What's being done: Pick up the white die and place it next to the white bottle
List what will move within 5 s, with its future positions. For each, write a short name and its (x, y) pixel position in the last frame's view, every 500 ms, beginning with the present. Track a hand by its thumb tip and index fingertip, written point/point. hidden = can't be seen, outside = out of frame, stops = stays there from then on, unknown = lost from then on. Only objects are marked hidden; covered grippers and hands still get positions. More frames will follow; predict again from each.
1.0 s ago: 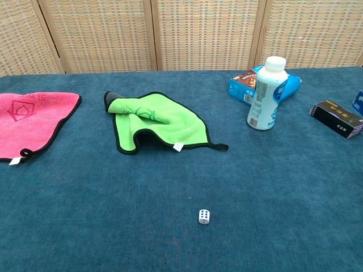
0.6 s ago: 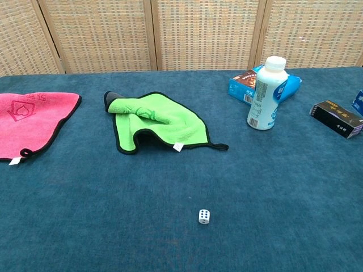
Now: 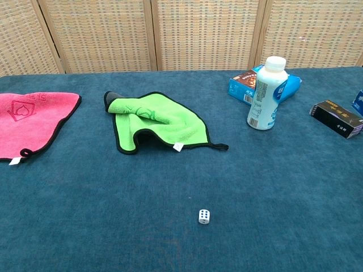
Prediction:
robot hand: outside outside (362, 164)/(343, 97) (329, 179)/(286, 111) (286, 198)/(240, 131) (253, 204)/(212, 143) (234, 218)/(203, 174) (223, 227)/(194, 186) (217, 230)/(191, 192) (215, 230)/(193, 196) (216, 231)/(197, 200)

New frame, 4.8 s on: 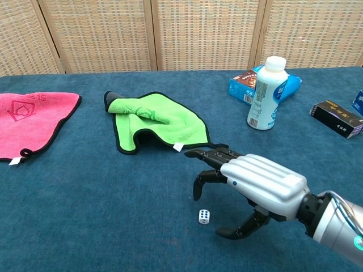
white die: (204, 216) (204, 216) (204, 216) (204, 216) (204, 216) (204, 216) (204, 215) (205, 218) (208, 187) (234, 146) (272, 118)
robot hand: (216, 231)/(196, 199) (216, 230)/(198, 200) (215, 231)/(199, 203) (210, 231)/(196, 205) (207, 231)/(195, 207) (204, 228)/(196, 209) (207, 222)/(203, 207) (208, 225)/(205, 211) (210, 194)/(208, 180) (237, 152)/(234, 139) (275, 124)/(273, 111)

